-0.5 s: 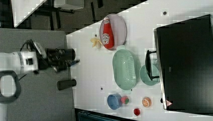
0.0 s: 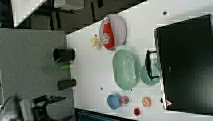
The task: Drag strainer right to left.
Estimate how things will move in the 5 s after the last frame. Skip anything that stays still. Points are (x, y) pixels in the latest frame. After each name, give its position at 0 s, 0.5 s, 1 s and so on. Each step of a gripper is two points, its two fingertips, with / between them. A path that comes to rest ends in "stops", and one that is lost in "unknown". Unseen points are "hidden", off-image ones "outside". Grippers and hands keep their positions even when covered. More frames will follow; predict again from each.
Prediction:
green oval strainer: (125, 70) (125, 70) (125, 70) (125, 70) (124, 70) (121, 70) (118, 70) (112, 70) (107, 70) (102, 71) (96, 71)
black robot gripper: (66, 98)/(72, 117) (90, 87)/(94, 104) (113, 77)/(116, 92) (121, 67)/(123, 81) (123, 61)/(124, 75) (121, 64)/(122, 77) (119, 67)/(120, 79) (112, 67)/(114, 79) (106, 67)/(107, 78) (101, 67)/(102, 78) (96, 68)/(97, 79)

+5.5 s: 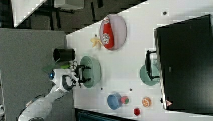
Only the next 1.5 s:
black robot gripper: (91, 68)/(91, 79) (85, 66)/(86, 76) (76, 63)/(78, 73) (68, 60)/(71, 71)

